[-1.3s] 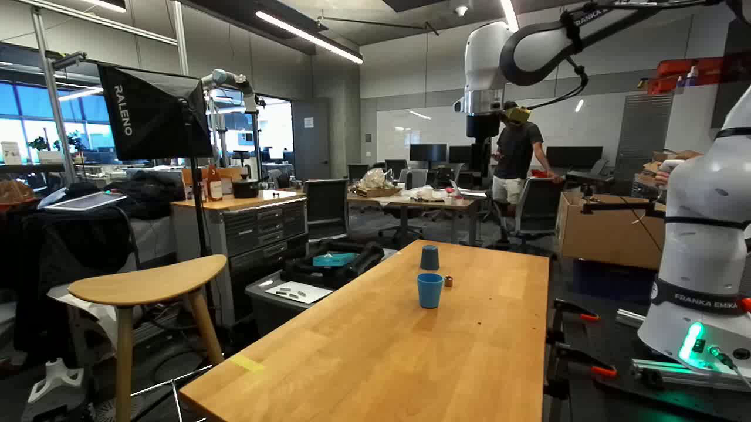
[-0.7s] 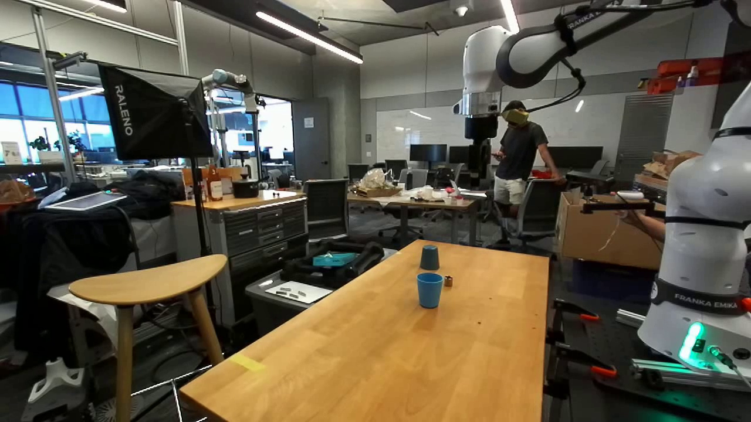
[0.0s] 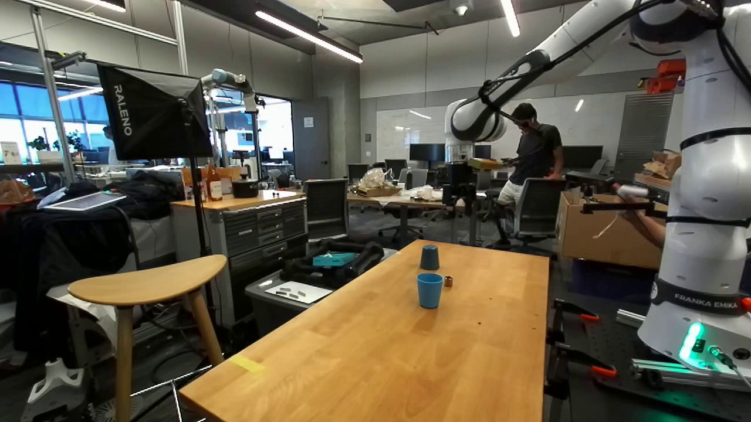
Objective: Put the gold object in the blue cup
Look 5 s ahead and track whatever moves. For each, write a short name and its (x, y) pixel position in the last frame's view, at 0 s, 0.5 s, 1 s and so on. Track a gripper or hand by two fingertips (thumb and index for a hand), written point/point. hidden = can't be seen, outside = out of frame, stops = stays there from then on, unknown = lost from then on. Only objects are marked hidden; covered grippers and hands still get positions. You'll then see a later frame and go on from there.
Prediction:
small gold object: (448, 281) (448, 281) (448, 281) (448, 281) (447, 281) (445, 269) (444, 254) (429, 251) (426, 260) (427, 270) (428, 280)
human hand holding controller: (623, 191)/(614, 188) (609, 225)/(598, 224) (609, 236)/(598, 234) (612, 242)/(602, 240) (617, 234)/(606, 233) (622, 215)/(612, 214) (628, 193)/(618, 193) (606, 198)/(596, 199) (600, 212)/(589, 215) stops
gripper: (468, 215)/(453, 218) (459, 244)/(440, 249) (455, 271)/(435, 277) (456, 277)/(435, 283) (449, 283)/(438, 286) (448, 280)/(441, 282) (448, 258)/(441, 260) (436, 255)/(428, 256) (431, 265)/(423, 265) (431, 280)/(423, 281) (434, 284)/(422, 286)

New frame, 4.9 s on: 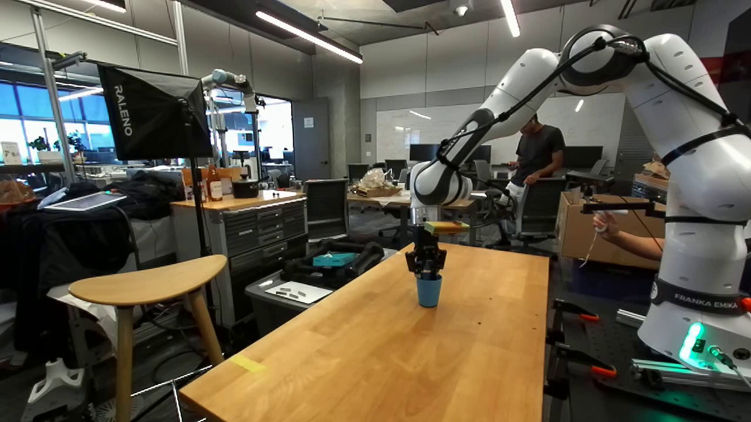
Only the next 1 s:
human hand holding controller: (603, 215)/(594, 218) (611, 199)/(601, 201) (628, 166)/(615, 162)
gripper: (434, 284)/(422, 286) (431, 284)/(425, 285) (432, 258)/(429, 258)

